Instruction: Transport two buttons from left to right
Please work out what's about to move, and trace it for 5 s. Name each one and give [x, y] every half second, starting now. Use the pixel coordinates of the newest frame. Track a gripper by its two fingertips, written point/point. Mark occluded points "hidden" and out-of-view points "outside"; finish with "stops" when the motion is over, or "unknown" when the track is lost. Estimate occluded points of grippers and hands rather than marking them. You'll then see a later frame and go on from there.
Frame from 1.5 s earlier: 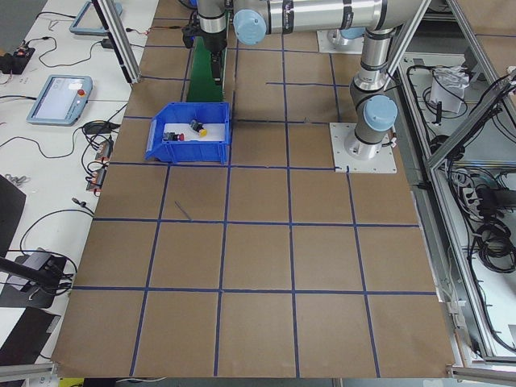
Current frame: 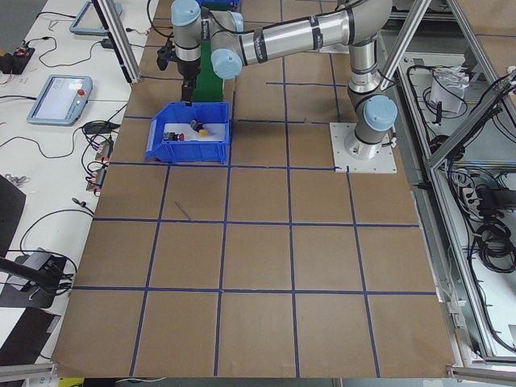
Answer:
red push button: [173, 137] [173, 137] [173, 137] [173, 137] [173, 137] [173, 136] [172, 127] [175, 110] [184, 93] [192, 76] [196, 69]
robot's left gripper: [188, 107]/[192, 90] [175, 123]/[179, 106] [170, 133]/[174, 117] [168, 136]/[172, 122] [168, 142]/[173, 128] [169, 142]/[173, 131] [166, 134]/[169, 128] [168, 111]/[171, 104] [180, 83]/[182, 76] [190, 67]/[191, 60] [191, 74]/[192, 68]

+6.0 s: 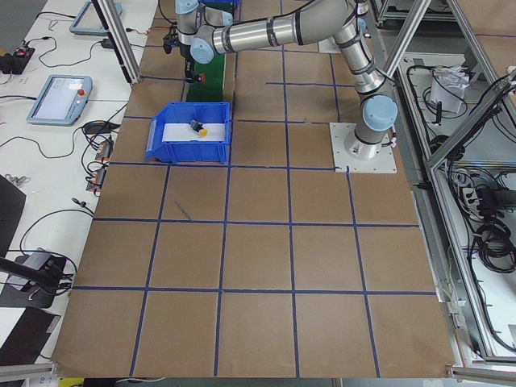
robot's left gripper: [190, 83]/[191, 77] [187, 86]/[189, 74] [186, 81]/[188, 67] [192, 80]/[194, 66] [185, 94]/[192, 80] [176, 109]/[191, 96] [176, 124]/[194, 112] [179, 127]/[195, 117] [184, 131]/[197, 122] [187, 134]/[198, 125] [194, 135]/[204, 126]

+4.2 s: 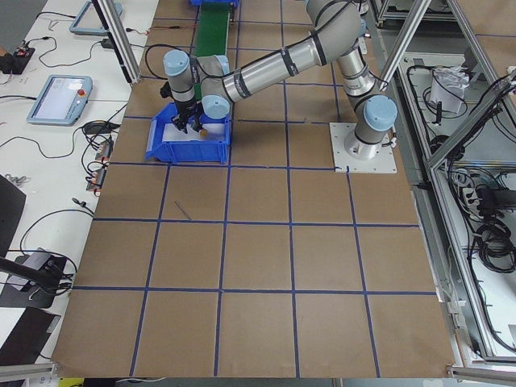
yellow push button: [198, 127] [198, 127] [198, 127] [198, 127] [198, 127] [197, 126] [196, 124] [194, 117] [193, 107] [192, 95] [192, 82]
robot's left gripper: [186, 132]/[197, 124] [190, 135]/[201, 126] [195, 135]/[205, 126] [197, 137]/[207, 127] [197, 137]/[206, 128] [199, 136]/[204, 131] [196, 131]/[202, 127] [194, 126]/[199, 121] [190, 115]/[195, 110] [189, 102]/[194, 97] [192, 82]/[196, 77]
robot's right gripper: outside outside outside outside [233, 4]/outside [214, 24]/[218, 17] [197, 45]/[201, 37] [194, 50]/[197, 41] [196, 55]/[199, 45] [197, 57]/[200, 47] [199, 53]/[199, 48]

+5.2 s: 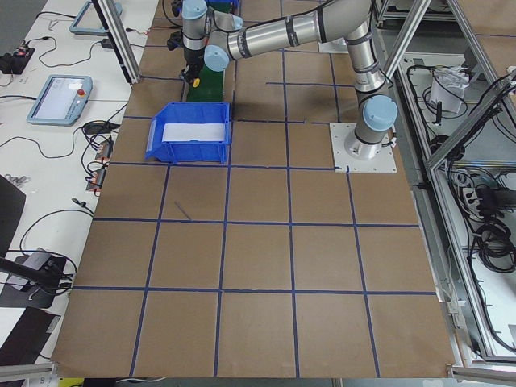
yellow push button: [192, 78] [193, 85] [193, 91] [193, 89] [193, 87] [194, 85] [194, 83] [195, 81] [195, 79] stops
robot's left gripper: [191, 85]/[195, 81] [193, 97]/[197, 93] [190, 96]/[199, 86] [186, 89]/[198, 78] [186, 85]/[197, 72] [196, 77]/[206, 63] [199, 74]/[209, 60] [202, 77]/[211, 63] stops
robot's right gripper: [199, 46]/[199, 41] [201, 13]/[200, 9] outside outside outside outside outside stops

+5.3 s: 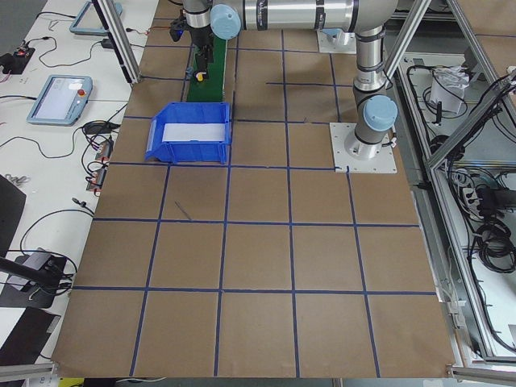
yellow push button: [195, 74] [195, 72] [196, 70] [196, 68] [196, 66] [196, 64] [196, 62] [197, 60] [197, 58] stops
robot's right gripper: outside outside outside [188, 6]/outside [188, 26]/[190, 18] [191, 38]/[197, 30] [191, 48]/[199, 41] [190, 53]/[198, 46] [189, 56]/[197, 49] [189, 59]/[197, 51] [191, 59]/[196, 54]

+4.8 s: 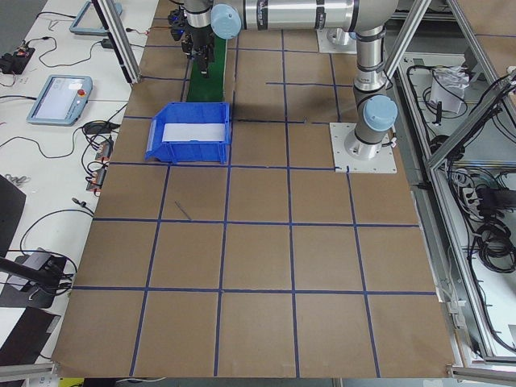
robot's right gripper: [190, 59]/[197, 52] [193, 58]/[196, 54] [190, 39]/[192, 34] [193, 6]/[193, 2] outside outside outside outside outside stops

